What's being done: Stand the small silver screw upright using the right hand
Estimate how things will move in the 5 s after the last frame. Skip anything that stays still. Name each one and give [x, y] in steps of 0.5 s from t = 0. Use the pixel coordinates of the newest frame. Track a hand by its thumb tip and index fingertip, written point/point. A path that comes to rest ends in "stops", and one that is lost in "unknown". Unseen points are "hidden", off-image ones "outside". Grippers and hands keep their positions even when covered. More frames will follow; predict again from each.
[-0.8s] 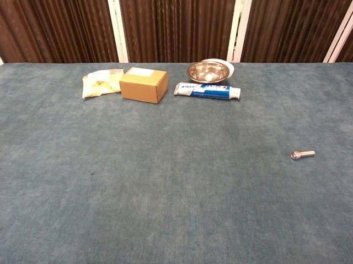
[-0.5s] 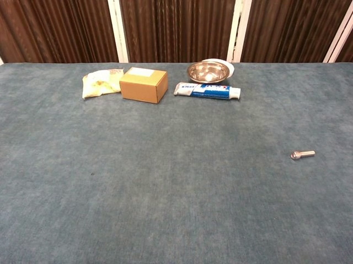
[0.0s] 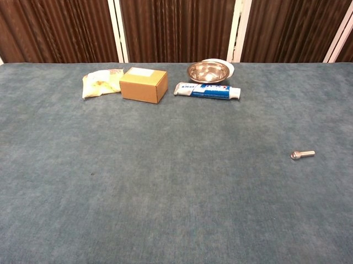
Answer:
small silver screw: [302, 155] [302, 155] [302, 155] [301, 153] [300, 152] [302, 151] [308, 148] [314, 145] [318, 142] [317, 136] [311, 134]
black and silver robot hand: outside [330, 154]/[321, 142] [313, 156]/[306, 146] [307, 155]/[304, 148] [304, 154]/[303, 149] [306, 153]/[306, 148] [313, 150]/[312, 144] [319, 146]/[318, 140] [324, 143]/[322, 137] [323, 136]/[322, 131] [318, 133]/[316, 128]

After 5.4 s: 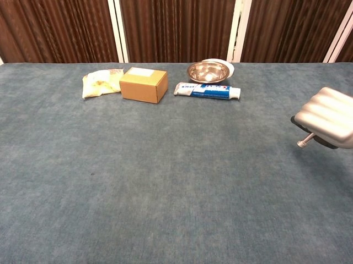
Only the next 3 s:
black and silver robot hand: [315, 137]/[312, 133] [313, 140]/[310, 135] [311, 142]/[304, 136] [316, 144]/[295, 128] [337, 143]/[312, 108] [352, 135]/[333, 90] outside

